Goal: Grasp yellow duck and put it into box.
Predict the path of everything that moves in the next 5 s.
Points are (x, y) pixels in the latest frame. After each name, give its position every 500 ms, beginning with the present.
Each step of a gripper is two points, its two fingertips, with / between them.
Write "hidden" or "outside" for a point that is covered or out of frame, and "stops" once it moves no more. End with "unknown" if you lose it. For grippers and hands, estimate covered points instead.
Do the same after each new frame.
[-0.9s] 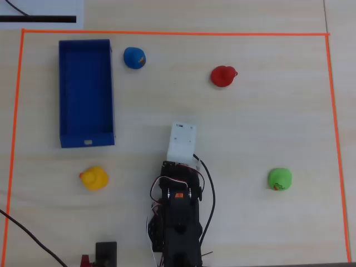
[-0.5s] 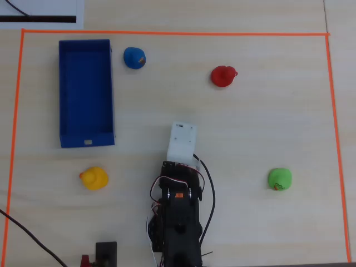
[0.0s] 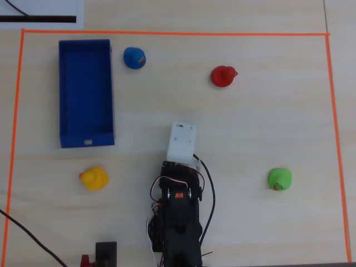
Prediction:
gripper: (177, 165)/(177, 165) (177, 165)/(177, 165) (177, 165)/(177, 165) (177, 165)/(177, 165) (177, 165)/(177, 165) (171, 166)/(171, 166) (177, 141)/(176, 140) (147, 162)/(128, 158) (105, 174)/(79, 170) (103, 177)/(77, 174) (99, 183)/(73, 181)

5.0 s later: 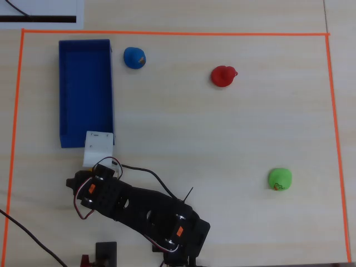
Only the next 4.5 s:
yellow rubber duck: (95, 178) hidden hidden hidden hidden (98, 122) (98, 106) (99, 90) (98, 86) (97, 90)
gripper: (99, 183)/(73, 181) (97, 178)/(70, 175) (98, 178)/(84, 177) (107, 174)/(103, 174) (118, 144)/(114, 143) (86, 119)/(82, 117) (85, 111)/(68, 105) (114, 117)/(108, 115) (161, 155)/(161, 155) (171, 164)/(171, 164)

